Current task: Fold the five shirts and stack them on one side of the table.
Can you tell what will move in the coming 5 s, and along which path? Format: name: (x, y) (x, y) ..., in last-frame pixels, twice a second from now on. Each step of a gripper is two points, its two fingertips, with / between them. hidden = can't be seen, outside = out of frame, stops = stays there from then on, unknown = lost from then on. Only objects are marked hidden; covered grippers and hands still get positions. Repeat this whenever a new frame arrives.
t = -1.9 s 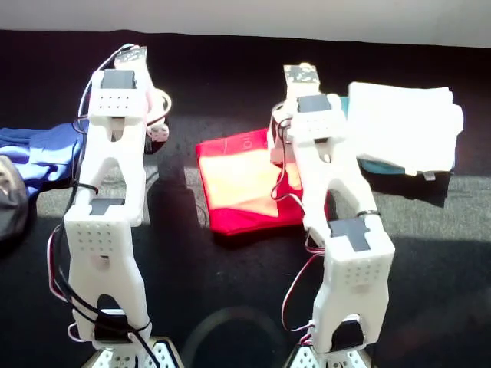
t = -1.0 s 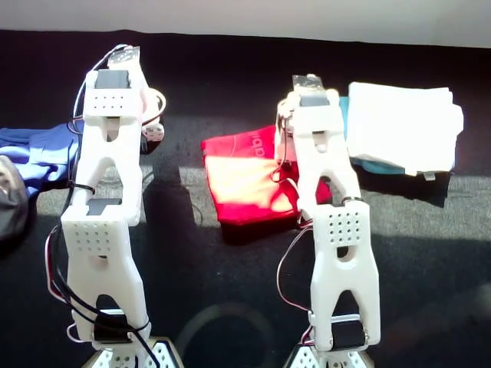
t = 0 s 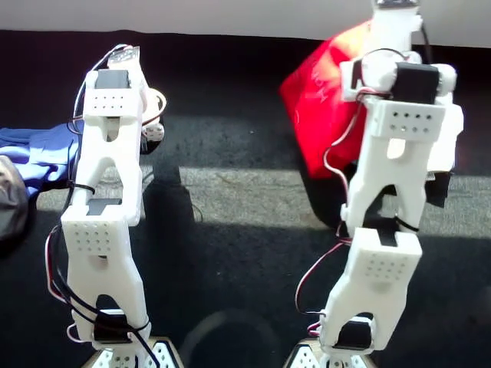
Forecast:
red folded shirt: (356, 99) (387, 102) (400, 109) (401, 117) (402, 123) stops
gray printed T-shirt: (11, 198) (11, 198) (11, 198) (11, 198) (11, 198) (11, 198) (11, 198) (13, 199) (16, 200) (35, 195) (84, 217)
left gripper: (147, 153)/(137, 153) (147, 153)/(137, 153) (138, 151)/(128, 152) (124, 148)/(113, 150) (115, 146)/(104, 149) outside outside outside (31, 186)/(23, 190) (71, 145)/(63, 149) (192, 193)/(185, 190)
right gripper: (377, 54)/(387, 55) (419, 59)/(428, 62) (440, 72)/(454, 77) (448, 91)/(469, 98) (452, 106)/(478, 116) (452, 117)/(478, 129) (451, 128)/(477, 142) (431, 143)/(459, 153) (411, 159)/(441, 165) (401, 165)/(431, 169) (399, 165)/(428, 169)

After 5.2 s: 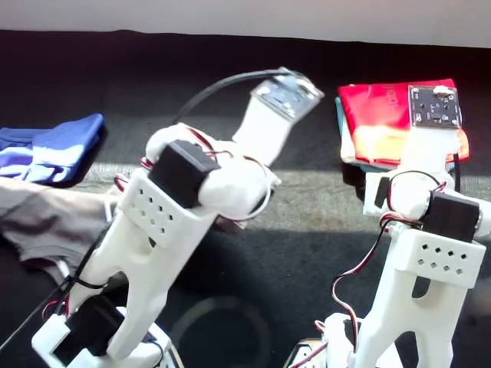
gray printed T-shirt: (104, 225) (127, 232) (137, 235) (137, 235) (153, 219) (211, 187) (223, 181) (222, 181) (222, 181) (221, 180) (203, 174)
left gripper: (241, 212)/(234, 207) (165, 219)/(136, 213) (41, 222)/(15, 235) outside outside (105, 233)/(75, 238) (172, 235)/(145, 230) (255, 238)/(232, 220) (286, 242)/(274, 232) (297, 239)/(292, 233) (232, 202)/(226, 198)
right gripper: (397, 165)/(427, 169) (355, 171)/(385, 171) (242, 205)/(267, 193) (154, 260)/(164, 248) (179, 194)/(186, 188) (268, 131)/(276, 129) (324, 96)/(342, 97) (367, 66)/(397, 71) (405, 68)/(434, 77) (427, 70)/(456, 81) (402, 69)/(430, 78)

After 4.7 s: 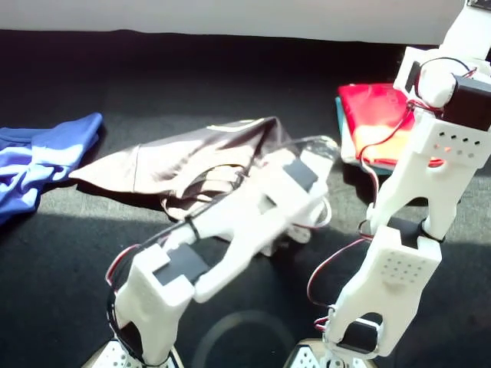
gray printed T-shirt: (220, 179) (192, 170) (166, 202) (157, 209) (161, 206) (178, 193) (195, 181) (205, 174) stops
left gripper: (291, 233)/(285, 228) (193, 181)/(186, 178) (107, 236)/(95, 235) (90, 242)/(59, 241) (92, 243)/(61, 242) (101, 244)/(72, 243) (110, 246)/(82, 245) (113, 252)/(98, 251) (111, 255)/(104, 254) stops
right gripper: (427, 70)/(456, 81) (384, 69)/(414, 77) (232, 101)/(262, 96) (149, 177)/(170, 164) (166, 201)/(175, 195) (222, 159)/(238, 156) (277, 118)/(302, 116) (245, 121)/(273, 114) (186, 152)/(209, 141) (186, 159)/(197, 153) (220, 134)/(228, 131)

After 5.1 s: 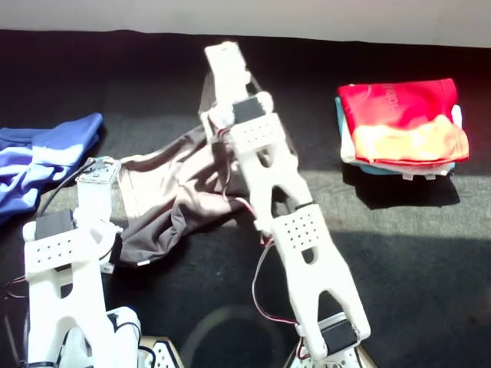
gray printed T-shirt: (206, 171) (194, 167) (197, 129) (218, 153) (259, 176) (264, 189) (246, 186) (236, 185) (229, 185) (222, 186) (222, 189)
left gripper: (111, 255)/(104, 254) (84, 182)/(76, 183) (45, 127)/(37, 130) (18, 114)/(9, 118) (35, 118)/(26, 121) (23, 148)/(13, 151) (35, 127)/(26, 130) (64, 123)/(55, 124) (94, 126)/(86, 125) (125, 129)/(117, 127) (119, 143)/(112, 141)
right gripper: (228, 128)/(236, 125) (265, 82)/(274, 81) (317, 18)/(328, 17) (386, 25)/(412, 23) (450, 68)/(474, 68) (473, 88)/(489, 92) (417, 22)/(434, 20) (369, 32)/(384, 29) (328, 67)/(339, 64) (286, 101)/(294, 98) (302, 99)/(310, 97)

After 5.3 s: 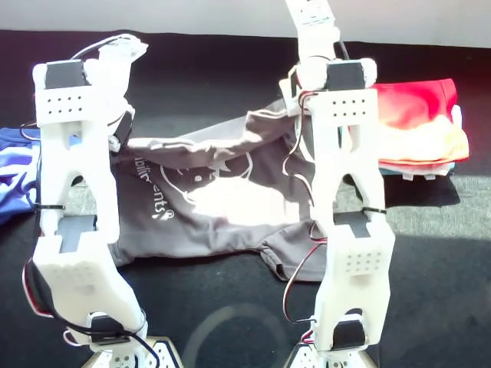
gray printed T-shirt: (223, 192) (228, 198) (229, 202) (229, 205) (226, 206) (226, 198) (226, 190) (226, 182) stops
left gripper: (114, 151)/(107, 149) (115, 188)/(107, 186) (119, 226)/(111, 224) (124, 246)/(117, 243) (115, 238)/(85, 231) (117, 211)/(94, 207) (118, 185)/(103, 183) (120, 159)/(111, 159) (126, 186)/(113, 186) (133, 214)/(116, 212) (133, 226)/(116, 224)
right gripper: (310, 102)/(318, 100) (320, 122)/(328, 120) (330, 203)/(338, 202) (336, 241)/(344, 241) (332, 252)/(351, 249) (324, 217)/(340, 214) (316, 182)/(330, 179) (308, 146)/(320, 144) (288, 168)/(304, 163) (269, 189)/(287, 181) (267, 208)/(284, 200)

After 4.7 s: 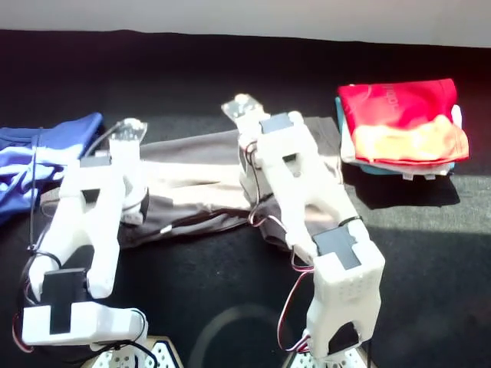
gray printed T-shirt: (226, 182) (226, 182) (226, 182) (226, 182) (222, 180) (219, 177) (216, 176) stops
left gripper: (136, 225)/(117, 222) (131, 227)/(115, 225) (127, 230)/(114, 228) (122, 232)/(112, 232) (122, 232)/(112, 232) (122, 232)/(112, 232) (119, 224)/(106, 225) (114, 211)/(95, 214) (109, 197)/(85, 203) (114, 199)/(89, 205) (121, 205)/(97, 209)
right gripper: (261, 198)/(281, 189) (271, 215)/(286, 207) (281, 233)/(292, 226) (291, 251)/(297, 245) (300, 209)/(307, 203) (310, 166)/(317, 162) (314, 143)/(326, 140) (316, 133)/(333, 130) (317, 122)/(340, 121) (309, 121)/(335, 119) (300, 121)/(326, 119)

